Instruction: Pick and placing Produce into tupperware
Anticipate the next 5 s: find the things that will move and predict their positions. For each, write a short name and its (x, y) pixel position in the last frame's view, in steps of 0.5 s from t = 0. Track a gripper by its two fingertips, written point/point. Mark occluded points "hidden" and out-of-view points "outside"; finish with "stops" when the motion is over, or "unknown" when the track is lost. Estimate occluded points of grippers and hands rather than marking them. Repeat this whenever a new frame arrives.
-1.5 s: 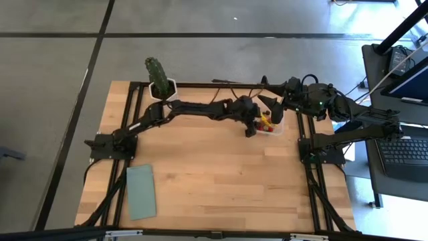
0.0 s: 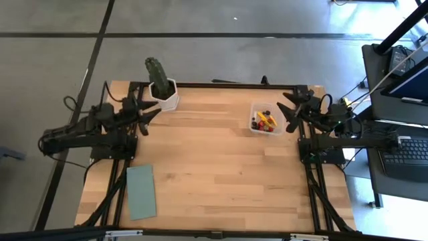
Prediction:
robot's left gripper: (158, 102)/(161, 108) (161, 109)/(163, 115) (165, 113)/(168, 118) stops
robot's right gripper: (277, 102)/(283, 93) (274, 109)/(279, 101) (274, 112)/(279, 104) (268, 119)/(272, 112) (270, 115)/(276, 108) (273, 109)/(280, 104) (276, 106)/(283, 101) stops

